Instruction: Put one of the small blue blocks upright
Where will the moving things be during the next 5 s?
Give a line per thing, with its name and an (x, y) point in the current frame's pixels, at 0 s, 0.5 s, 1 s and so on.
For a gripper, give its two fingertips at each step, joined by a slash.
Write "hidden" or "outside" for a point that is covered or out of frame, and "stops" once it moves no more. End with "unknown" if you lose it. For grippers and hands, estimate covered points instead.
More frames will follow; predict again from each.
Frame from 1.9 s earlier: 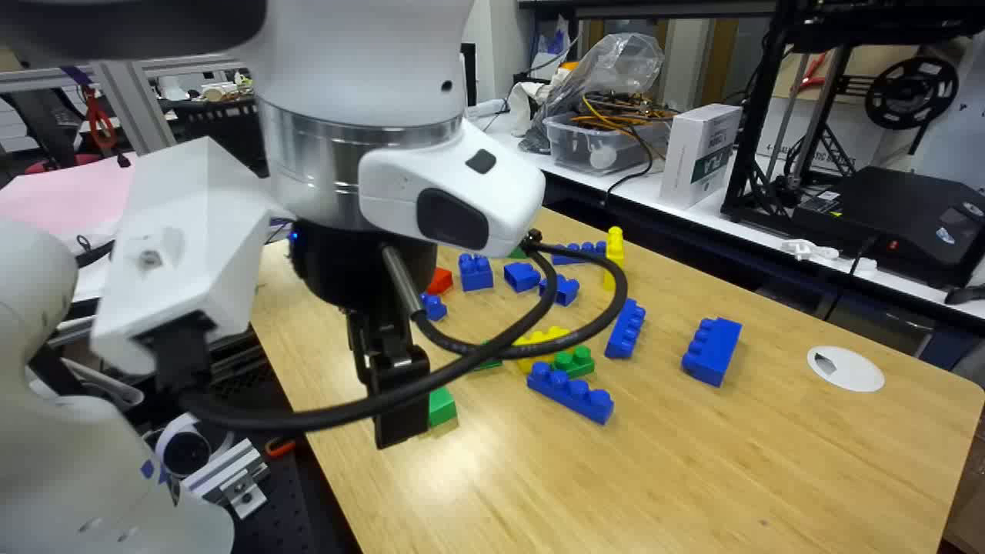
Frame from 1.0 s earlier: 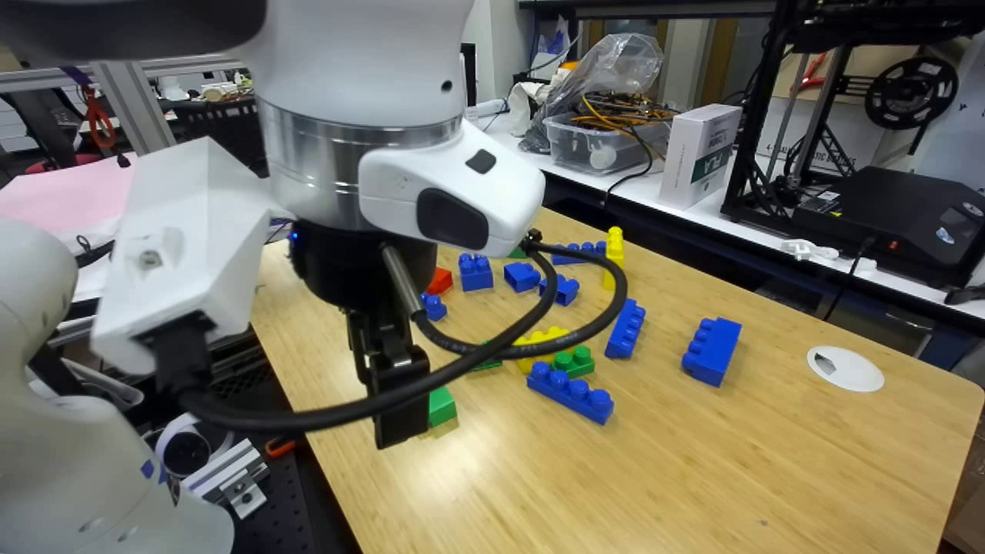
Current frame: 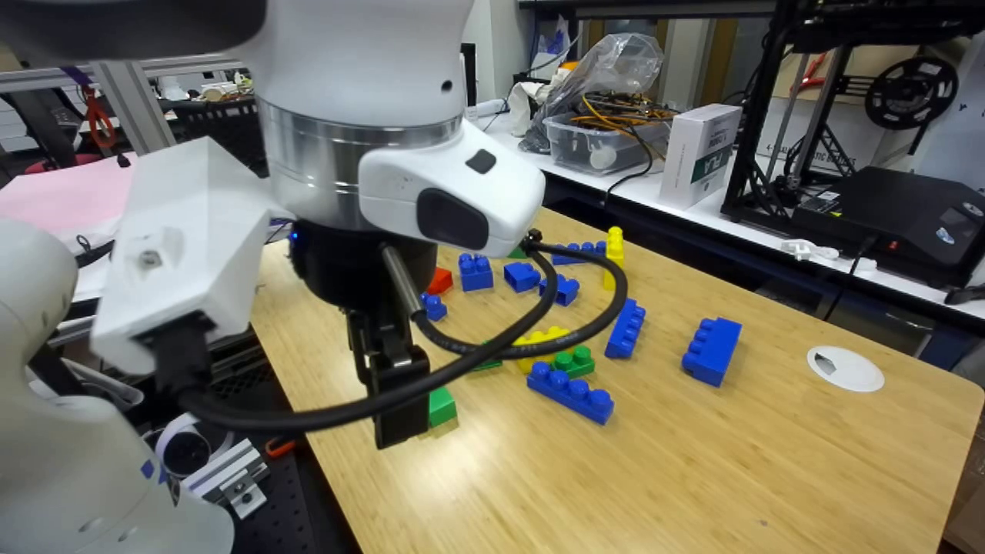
gripper: (395, 439)/(364, 352) (395, 439)/(364, 352) (395, 439)/(364, 352) (395, 439)/(364, 352) (395, 439)/(364, 352) (395, 439)/(364, 352) (395, 439)/(364, 352) (395, 439)/(364, 352) (395, 439)/(364, 352) (395, 438)/(365, 352) (426, 389)/(387, 319)

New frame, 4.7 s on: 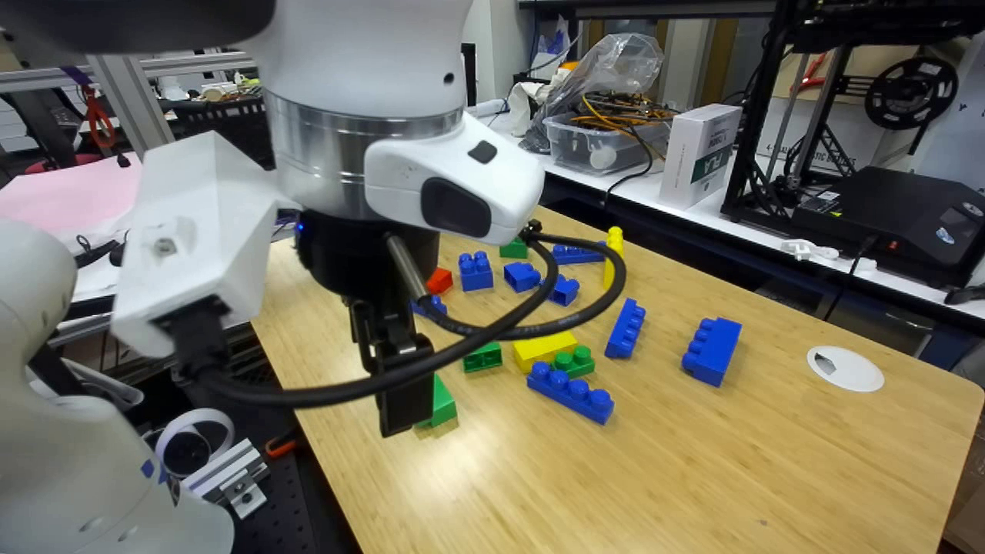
gripper: (399, 429)/(367, 345) (462, 347)/(416, 292) (530, 286)/(477, 252) (572, 250)/(518, 229) (586, 235)/(535, 219) (589, 234)/(538, 218) (587, 226)/(537, 211) (590, 226)/(543, 214) (601, 232)/(557, 220) (598, 250)/(557, 237) (597, 265)/(558, 250)

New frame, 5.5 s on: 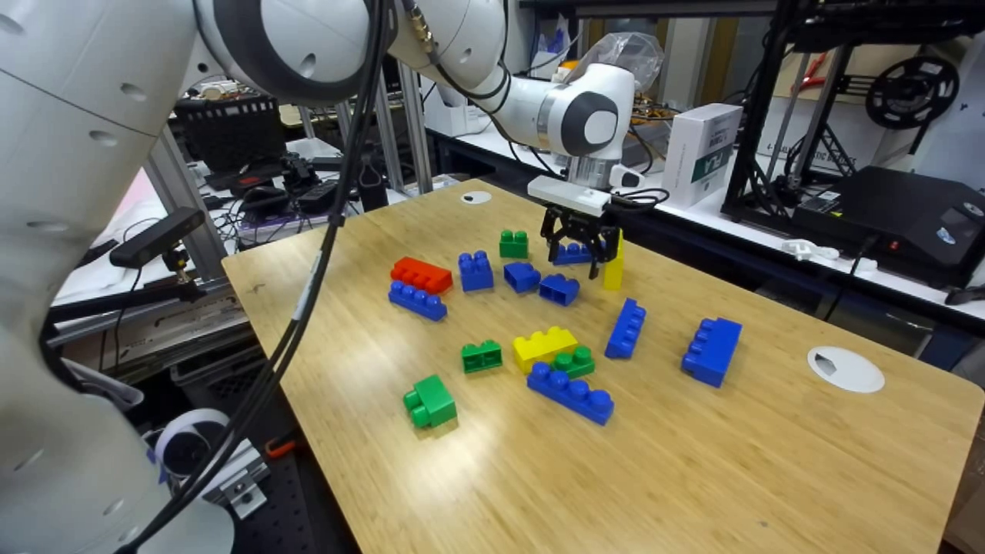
small blue block: (559, 289) (559, 289) (559, 289) (559, 289) (559, 289) (563, 248) (544, 179) (529, 177) (526, 219) (523, 245) (521, 265)
gripper: (592, 277)/(554, 262) (587, 283)/(549, 268) (584, 288)/(546, 274) (583, 288)/(544, 274) (577, 290)/(549, 280) (582, 265)/(553, 257) (569, 157)/(533, 154) (544, 159)/(504, 155) (547, 216)/(512, 216) (529, 235)/(501, 240) (529, 253)/(505, 261)

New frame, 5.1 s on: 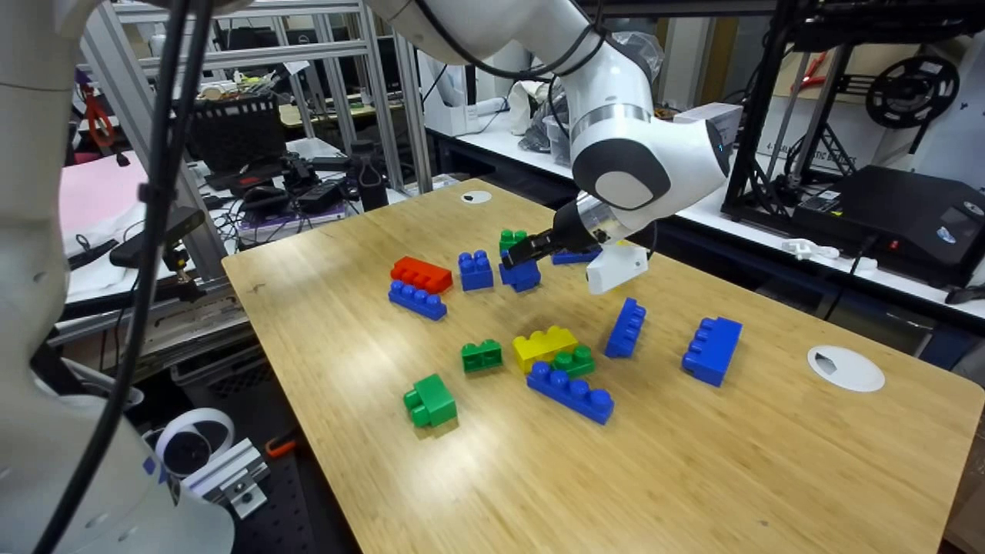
small blue block: (520, 271) (524, 274) (529, 277) (535, 283) (537, 286) (537, 286) (536, 286) (530, 289) (522, 294) stops
gripper: (530, 261)/(507, 268) (538, 271)/(515, 278) (540, 270)/(518, 278) (547, 279)/(525, 288) (549, 279)/(527, 288) (549, 279)/(527, 289) (549, 278)/(527, 288) (541, 279)/(522, 292) (534, 284)/(516, 299) stops

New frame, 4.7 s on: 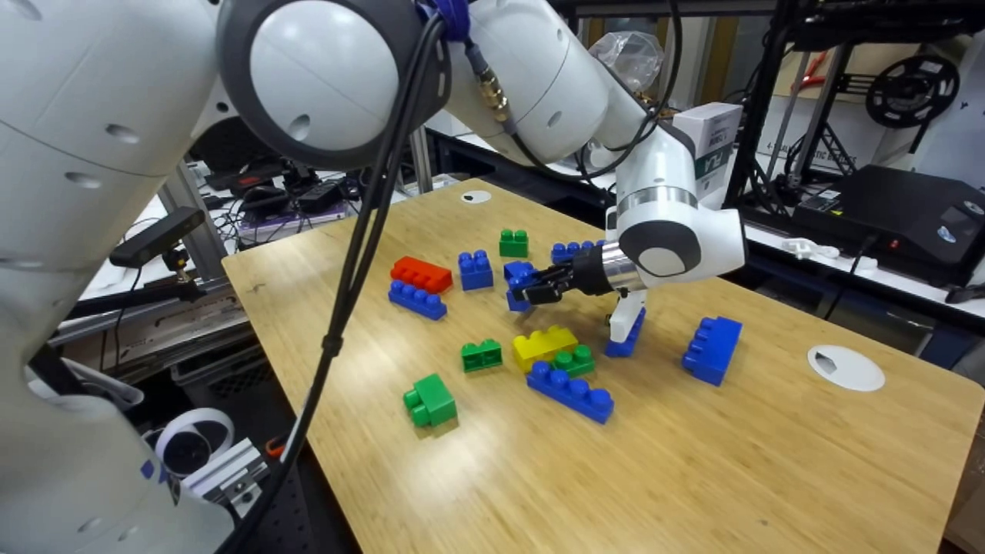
gripper: (531, 284)/(515, 299) (533, 285)/(517, 300) (533, 287)/(517, 303) (534, 286)/(517, 304) (540, 282)/(520, 305) (563, 239)/(541, 264) (574, 182)/(542, 204) (577, 157)/(533, 174) (586, 167)/(535, 177) (592, 192)/(538, 195) (590, 194)/(535, 196)

